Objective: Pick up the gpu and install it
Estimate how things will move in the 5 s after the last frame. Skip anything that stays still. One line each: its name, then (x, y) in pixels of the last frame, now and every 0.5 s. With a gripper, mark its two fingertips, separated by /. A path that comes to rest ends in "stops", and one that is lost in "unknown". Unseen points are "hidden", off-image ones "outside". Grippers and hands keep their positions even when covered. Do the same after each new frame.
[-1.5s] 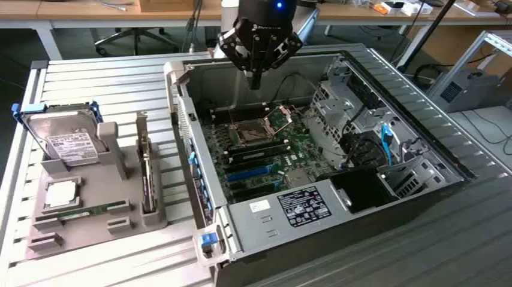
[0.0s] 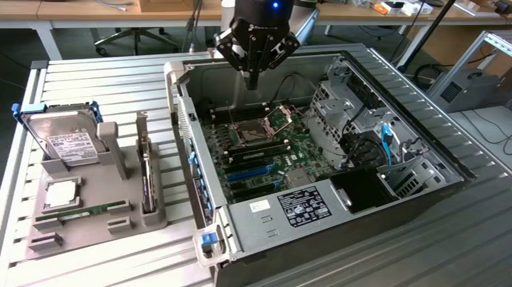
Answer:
gripper: (250, 83)/(250, 83) (249, 84)/(249, 84) (248, 84)/(247, 84) (246, 84)/(246, 84) (246, 84)/(245, 84) (243, 84)/(243, 84) (242, 85)/(241, 85) (240, 85)/(240, 85) (237, 86)/(236, 86) (231, 86)/(230, 86) (225, 87)/(225, 87)

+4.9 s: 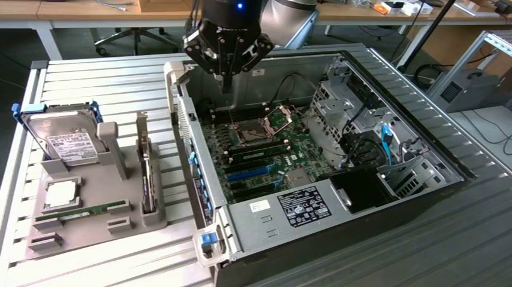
gripper: (226, 87)/(226, 87) (223, 87)/(223, 87) (219, 88)/(219, 88) (216, 88)/(216, 88) (210, 89)/(210, 89) (204, 90)/(204, 90) (199, 90)/(199, 90) (196, 91)/(195, 91) (190, 92)/(189, 92) (184, 93)/(184, 93) (179, 93)/(179, 93)

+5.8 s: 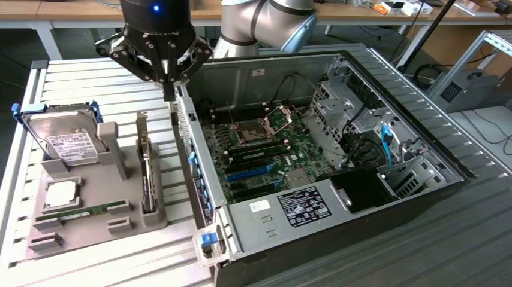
gripper: (170, 95)/(170, 95) (163, 96)/(163, 96) (158, 96)/(157, 96) (154, 97)/(153, 97) (152, 97)/(151, 98) (151, 98)/(151, 98) (148, 98)/(147, 98) (146, 98)/(146, 98) stops

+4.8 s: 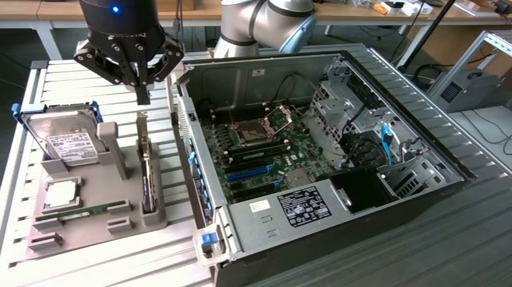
gripper: (144, 98)/(143, 99) (142, 99)/(142, 99) (139, 99)/(139, 99) (136, 99)/(136, 99) (135, 100)/(135, 100) (135, 102)/(135, 102) (135, 105)/(135, 105) stops

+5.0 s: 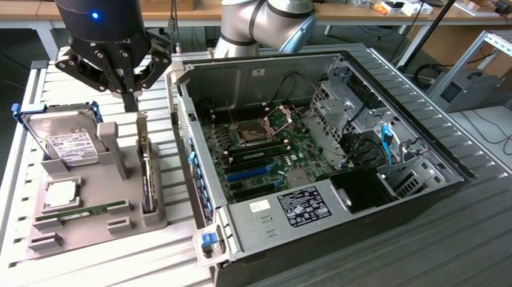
gripper: (132, 106)/(131, 106) (129, 106)/(129, 106) (127, 108)/(126, 108) (126, 111)/(126, 111) (126, 114)/(126, 114) (126, 116)/(126, 116) (125, 118)/(124, 118) stops

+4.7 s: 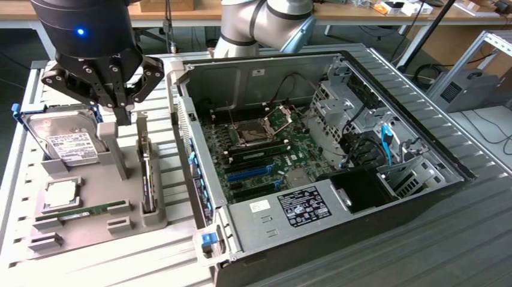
gripper: (124, 119)/(124, 119) (132, 119)/(116, 120) (134, 118)/(114, 120) (137, 118)/(111, 120) (138, 122)/(112, 124) (139, 126)/(114, 129) (140, 130)/(115, 133) (141, 135)/(117, 138) (143, 139)/(119, 142) (144, 143)/(120, 145) (144, 144)/(121, 147)

